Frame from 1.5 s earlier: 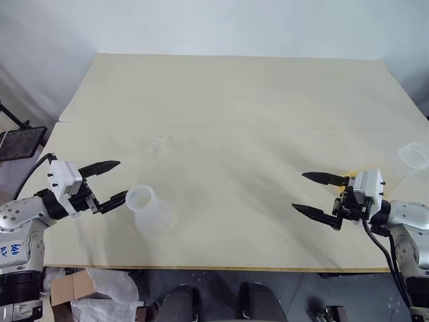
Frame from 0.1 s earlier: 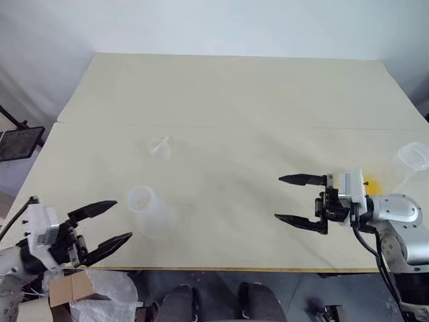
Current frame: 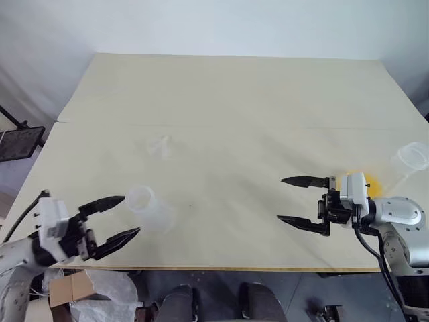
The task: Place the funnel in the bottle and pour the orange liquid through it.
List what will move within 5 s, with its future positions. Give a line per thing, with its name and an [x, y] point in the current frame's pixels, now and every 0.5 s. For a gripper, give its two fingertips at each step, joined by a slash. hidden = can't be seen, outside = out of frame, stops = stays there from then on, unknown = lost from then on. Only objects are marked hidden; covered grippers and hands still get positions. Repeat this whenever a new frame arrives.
frosted plastic bottle: [151, 211] [191, 191] [230, 170] [270, 152] [261, 160] [257, 159] stops
small clear funnel: [160, 146] [160, 146] [160, 146] [160, 146] [160, 146] [160, 146] [160, 146] [160, 146] [160, 146] [164, 144] [206, 121]
left gripper: [125, 197]/[141, 228] [174, 174]/[190, 201] [224, 151]/[240, 174] [273, 129]/[290, 149] [268, 139]/[280, 165] [239, 145]/[252, 173] [175, 160]/[194, 181] [111, 182]/[141, 191] [162, 148]/[184, 156] [171, 144]/[178, 146] [204, 122]/[209, 126]
right gripper: [281, 180]/[276, 216] [300, 187]/[288, 219] [319, 193]/[300, 221] [334, 200]/[308, 225] [334, 189]/[306, 214] [323, 181]/[297, 207] [305, 171]/[285, 199] [284, 166]/[270, 197] [292, 168]/[275, 198] [294, 170]/[276, 199] [321, 167]/[295, 192]

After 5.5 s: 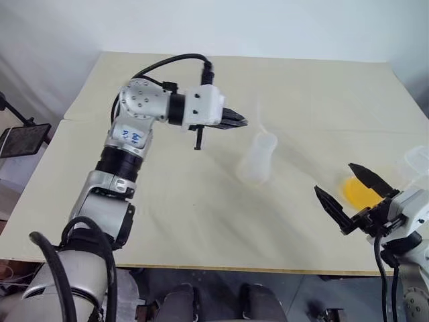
small clear funnel: [257, 119] [264, 132] stops
large clear carafe: [383, 176] [383, 176] [383, 176] [383, 176] [383, 176] [382, 175] [382, 174] [377, 171] [354, 155] [330, 140] [313, 126]
left gripper: [245, 119]/[248, 123] [252, 135]/[252, 140] [261, 115]/[255, 148] [234, 133]/[234, 164] [207, 151]/[213, 181] [197, 158]/[206, 188] [198, 156]/[207, 187] [199, 155]/[208, 185] [200, 151]/[211, 180] [201, 148]/[213, 175] [204, 146]/[217, 173]
right gripper: [349, 164]/[314, 186] [352, 170]/[317, 191] [349, 166]/[314, 186] [382, 169]/[351, 181] [416, 172]/[389, 176] [427, 161]/[400, 164] [421, 147]/[389, 151] [410, 135]/[376, 142] [373, 122]/[344, 133] [337, 108]/[313, 125] [310, 97]/[292, 119]

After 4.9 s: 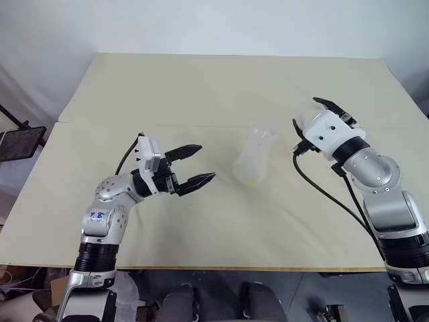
large clear carafe: [313, 129] [315, 117] [316, 105] [318, 94] [321, 92] [320, 93] [320, 92] [320, 89] [320, 85] [320, 82] [321, 79]
left gripper: [202, 146]/[216, 173] [209, 146]/[223, 174] [216, 145]/[230, 175] [221, 144]/[235, 174] [224, 145]/[239, 174] [225, 147]/[240, 175] [225, 147]/[242, 175] [226, 147]/[243, 175] [227, 147]/[245, 175] stops
right gripper: [312, 98]/[293, 119] [301, 95]/[288, 118] [289, 92]/[283, 116] [280, 88]/[280, 114] [281, 87]/[281, 114] [280, 91]/[280, 117] [279, 90]/[280, 116] [278, 89]/[280, 115] [277, 87]/[280, 114] [276, 86]/[280, 113] [276, 84]/[281, 111]

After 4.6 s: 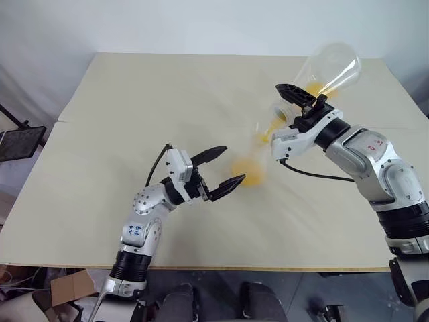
large clear carafe: [320, 81] [321, 79] [323, 77] [324, 76] [323, 77] [322, 78] [321, 77] [321, 78] [319, 83] [327, 101] [386, 145]
right gripper: [276, 85]/[280, 112] [277, 83]/[281, 110] [278, 81]/[282, 109] [278, 82]/[283, 109] [278, 83]/[282, 110] [276, 85]/[281, 112] [275, 85]/[280, 113] [276, 84]/[280, 112] [279, 82]/[281, 109] [305, 86]/[301, 109] [408, 110]/[398, 112]

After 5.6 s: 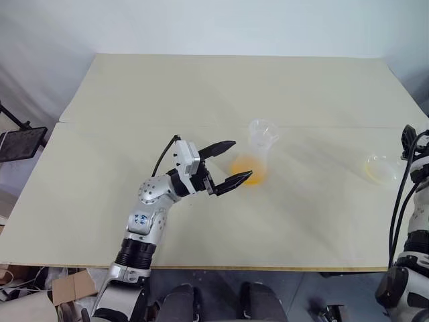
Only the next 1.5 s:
left gripper: [237, 142]/[253, 171] [234, 141]/[251, 171] [218, 149]/[233, 178] [197, 158]/[210, 187]
right gripper: [428, 125]/[408, 125] [428, 126]/[410, 121] [402, 122]/[389, 127] [362, 120]/[330, 149]

